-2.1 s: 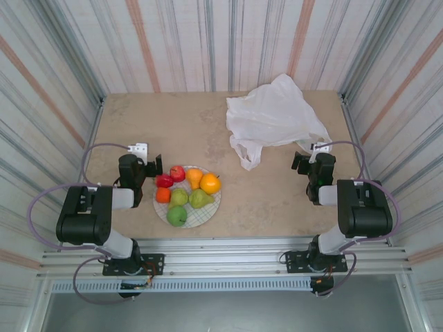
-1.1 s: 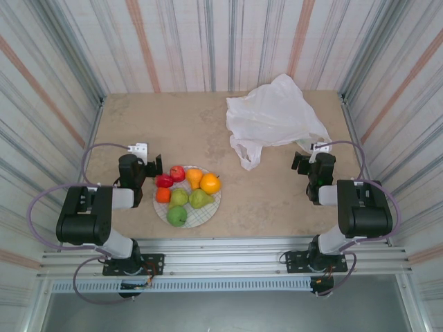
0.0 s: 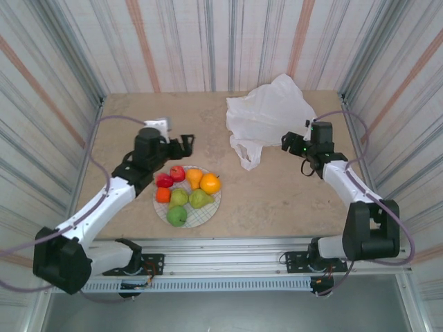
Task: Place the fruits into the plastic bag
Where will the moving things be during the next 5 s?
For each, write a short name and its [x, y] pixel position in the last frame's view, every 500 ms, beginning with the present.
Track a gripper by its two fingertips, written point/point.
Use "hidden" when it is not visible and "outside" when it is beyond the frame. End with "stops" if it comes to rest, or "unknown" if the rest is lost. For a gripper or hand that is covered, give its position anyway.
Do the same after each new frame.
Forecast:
white plastic bag: [273, 120] [272, 122] [271, 124] [269, 127] [265, 132] [263, 136] [258, 139] [253, 145] [260, 143] [267, 142] [265, 143]
robot's left gripper: [170, 139]/[192, 137] [233, 146]/[254, 156] [247, 153]/[260, 161] [245, 155]/[245, 155] [234, 139]/[234, 139] [233, 144]/[233, 144] [230, 146]/[230, 146] [212, 133]/[229, 141] [170, 150]/[190, 151] [147, 184]/[169, 179] [161, 209]/[185, 206]
robot's right gripper: [283, 138]/[303, 145] [287, 138]/[308, 146] [292, 141]/[314, 150] [283, 144]/[305, 146] [263, 144]/[282, 126] [256, 148]/[266, 132] [252, 139]/[253, 139] [259, 131]/[259, 131] [272, 126]/[272, 126] [275, 122]/[275, 122] [268, 124]/[268, 124]

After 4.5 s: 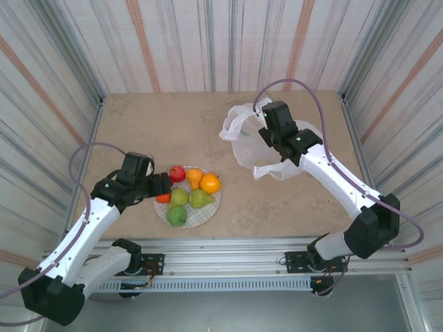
white plastic bag: [268, 142] [265, 143] [262, 145] [261, 147] [262, 148] [264, 142] [265, 148] [258, 149] [267, 152] [270, 155] [270, 157]
green apple: [176, 216] [176, 216] [176, 216] [176, 216] hidden [244, 178] [244, 159] [250, 155] [255, 163] hidden hidden
robot's left gripper: [148, 187]/[170, 182] [162, 210]/[186, 207] [167, 214]/[189, 211] [170, 215]/[186, 214] [177, 195]/[192, 196] [244, 172]/[257, 182] [237, 153]/[250, 162] [244, 150]/[258, 158] [247, 157]/[261, 165] [244, 151]/[260, 161] [228, 163]/[244, 175]
robot's right gripper: [275, 122]/[275, 122] [267, 124]/[267, 124] [265, 125]/[265, 125] [266, 127]/[266, 127] [266, 131]/[266, 131] [272, 123]/[273, 123] [269, 131]/[269, 131] [261, 131]/[261, 131] [261, 133]/[261, 133] [269, 134]/[269, 134] [274, 134]/[274, 134]

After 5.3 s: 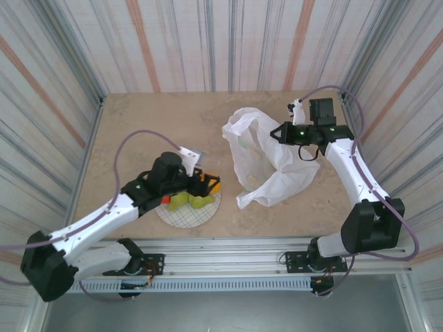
red-orange tangerine: [163, 195] [163, 195] [163, 195] [163, 196] hidden hidden [194, 165] [226, 161] [243, 163] [260, 164] [269, 171]
green pear: [200, 199] [200, 199] [200, 199] [201, 201] [201, 205] stops
robot's left gripper: [202, 172]/[218, 179] [147, 190]/[168, 184] [152, 193]/[170, 189] [155, 195]/[171, 192] [156, 197]/[170, 194] [152, 195]/[164, 192] [173, 171]/[184, 171] [231, 160]/[241, 165] [239, 158]/[248, 164] [259, 159]/[267, 166] [265, 167]/[274, 175]
robot's right gripper: [271, 134]/[271, 134] [269, 133]/[269, 133] [269, 133]/[269, 133] [269, 133]/[269, 133] [268, 133]/[269, 133] [268, 133]/[268, 133] [268, 134]/[268, 134] [256, 132]/[256, 131] [256, 141]/[256, 141] [260, 140]/[260, 140] [261, 134]/[261, 134]

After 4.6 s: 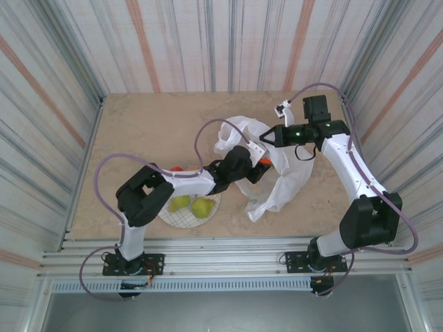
red-orange tangerine: [264, 165] [269, 171] [271, 171] [274, 174] stops
red strawberry: hidden [165, 187] [165, 187] [165, 187] [165, 187] [165, 187] [165, 187] [165, 187] [165, 187] [164, 181] [190, 175]
robot's left gripper: [261, 159]/[269, 166] [266, 167]/[275, 174] [262, 163]/[275, 174] [239, 163]/[253, 174] [198, 173]/[214, 180] [146, 181]/[167, 177] [152, 185]/[172, 181] [155, 186]/[173, 183] [157, 187]/[172, 185] [155, 187]/[168, 185] [176, 174]/[189, 174]
robot's right gripper: [260, 139]/[260, 139] [261, 134]/[261, 134] [265, 133]/[265, 133] [270, 137]/[270, 137] [269, 138]/[269, 138] [265, 139]/[265, 139] stops

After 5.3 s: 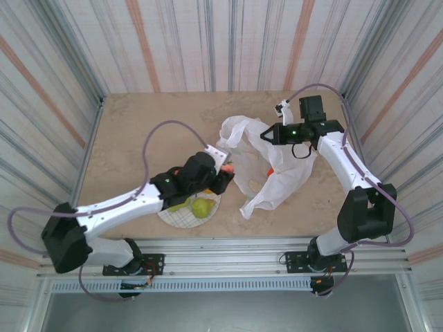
red strawberry: [225, 172] [251, 166] [257, 163] [264, 160] stops
robot's left gripper: [220, 168]/[232, 174] [245, 160]/[256, 168] [257, 156]/[267, 163] [258, 153]/[271, 159] [249, 156]/[265, 163] [230, 167]/[246, 176] [183, 179]/[202, 185] [160, 197]/[181, 198] [167, 196]/[188, 198] [170, 197]/[190, 199] [172, 199]/[189, 201]
robot's right gripper: [261, 137]/[261, 137] [262, 138]/[262, 138] [268, 133]/[268, 133] [268, 133]/[268, 133] [270, 133]/[270, 133] [268, 134]/[268, 134] [261, 138]/[261, 138] [250, 139]/[250, 139] [254, 143]/[254, 143] [271, 149]/[271, 149] [271, 149]/[271, 149]

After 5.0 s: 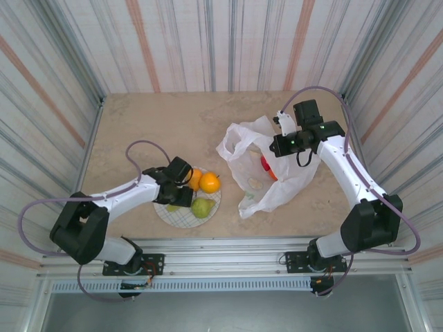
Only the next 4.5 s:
white plastic bag: [269, 165] [269, 165] [269, 165] [271, 163] [272, 161] stops
green pear: [178, 200] hidden hidden [256, 172] hidden hidden [260, 151] [259, 153] [256, 155] [255, 156]
robot's left gripper: [172, 199]/[189, 201] [169, 195]/[184, 197] [215, 173]/[229, 180] [249, 167]/[261, 176] [251, 153]/[264, 160] [251, 145]/[264, 150] [250, 143]/[266, 148] [245, 147]/[262, 153] [232, 167]/[248, 175] [219, 163]/[234, 168]
robot's right gripper: [271, 149]/[271, 149] [269, 149]/[269, 149] [270, 146]/[270, 146] [270, 144]/[270, 144] [270, 140]/[270, 140] stops

